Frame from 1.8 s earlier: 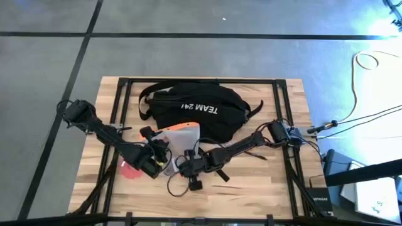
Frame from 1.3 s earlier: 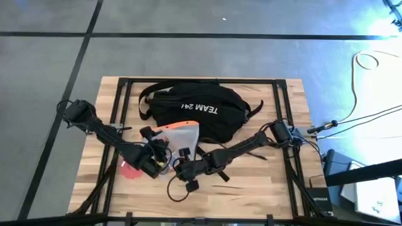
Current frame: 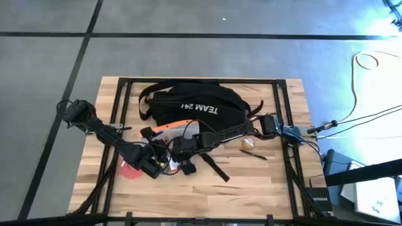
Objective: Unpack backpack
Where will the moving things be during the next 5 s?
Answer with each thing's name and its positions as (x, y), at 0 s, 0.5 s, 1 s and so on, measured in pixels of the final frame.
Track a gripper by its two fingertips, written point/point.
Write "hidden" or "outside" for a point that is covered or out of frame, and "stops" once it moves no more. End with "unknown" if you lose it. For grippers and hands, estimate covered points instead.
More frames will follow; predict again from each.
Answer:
blue and white card box: (175, 162) (176, 165) (180, 178) (186, 182) hidden hidden (242, 177) (257, 174) (271, 170) stops
right gripper: (166, 158)/(167, 148) (169, 162)/(171, 153) (176, 175)/(179, 166) (183, 181)/(187, 171) (198, 182)/(203, 174) (218, 182)/(225, 174) (237, 180)/(246, 173) (251, 177)/(261, 171) (265, 175)/(276, 169) (263, 174)/(276, 169) (260, 174)/(276, 169)

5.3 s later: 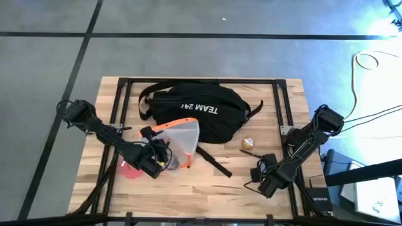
grey translucent round container: (172, 163) (172, 163) (172, 163) (172, 163) (172, 162) (172, 162) (173, 163) (178, 171) (183, 178) (219, 149) (241, 137)
right gripper: (259, 174)/(276, 169) (253, 169)/(269, 163) (241, 167)/(255, 158) (206, 177)/(212, 161) (177, 183)/(177, 163) (171, 173)/(173, 159) (167, 167)/(172, 157) (175, 175)/(178, 165) (182, 183)/(185, 172) (215, 156)/(225, 151) (236, 145)/(246, 140)

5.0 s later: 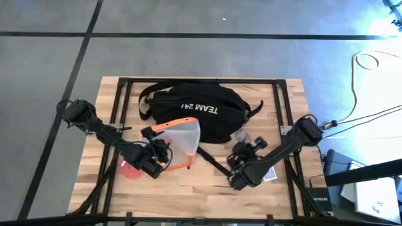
grey translucent round container: (241, 137) (256, 131) (259, 129) hidden (259, 134) stops
small bright pink block: (167, 143) (167, 143) (167, 143) (167, 143) (167, 143) (168, 143) (164, 146) (159, 148) (158, 150) stops
left gripper: (170, 150)/(168, 152) (170, 150)/(168, 152) (170, 150)/(168, 152) (170, 150)/(168, 152) (170, 150)/(168, 152) (171, 150)/(169, 152) (173, 148)/(175, 154) (176, 145)/(180, 157) (175, 149)/(179, 161) (172, 156)/(172, 167) (169, 161)/(168, 171)
right gripper: (236, 145)/(246, 140) (250, 138)/(261, 132) (251, 135)/(264, 129) (249, 132)/(266, 126) (204, 159)/(205, 146) (168, 175)/(171, 162) (175, 173)/(179, 164) (182, 171)/(187, 167) (185, 169)/(191, 166) (187, 167)/(193, 163) (187, 163)/(196, 159)

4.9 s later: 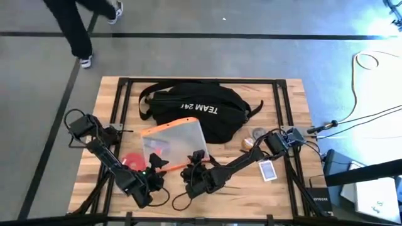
translucent mesh pouch with orange trim: (173, 145) (173, 145) (172, 144) (172, 143) (172, 143) (175, 144) (180, 148) (182, 150) stops
left gripper: (169, 162)/(167, 172) (172, 157)/(172, 167) (171, 150)/(173, 162) (168, 144)/(171, 158) (167, 139)/(170, 154) (171, 146)/(173, 152) (179, 153)/(181, 155) (183, 155)/(184, 157) (185, 156)/(186, 158) stops
right gripper: (188, 165)/(195, 160) (184, 153)/(200, 156) (183, 150)/(199, 156) (183, 153)/(195, 156) (183, 158)/(191, 159) (182, 173)/(189, 171) (186, 181)/(193, 178) (187, 180)/(193, 176) (188, 178)/(191, 173) (183, 175)/(186, 169) (179, 173)/(181, 166)

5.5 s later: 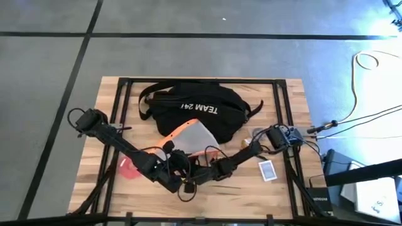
small bright pink block: hidden hidden hidden hidden hidden (225, 166) (241, 157) (246, 153) (246, 155) (245, 157) (244, 159)
right gripper: (174, 171)/(176, 163) (172, 169)/(174, 163) (174, 169)/(176, 164) (185, 171)/(188, 166) (203, 170)/(207, 165) (221, 169)/(227, 163) (238, 160)/(244, 154) (242, 156)/(249, 150) (243, 158)/(250, 153) (233, 157)/(240, 150) (214, 165)/(219, 155)

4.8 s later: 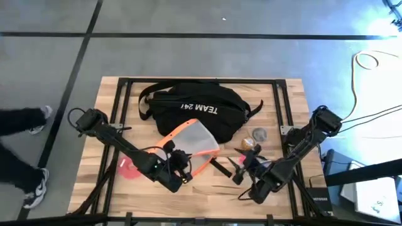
right gripper: (227, 157)/(234, 148) (195, 177)/(197, 165) (173, 174)/(176, 163) (170, 169)/(173, 160) (171, 167)/(173, 162) (173, 169)/(175, 164) (185, 171)/(187, 167) (203, 173)/(205, 170) (215, 178)/(217, 175) (204, 181)/(210, 173) (197, 184)/(206, 171)

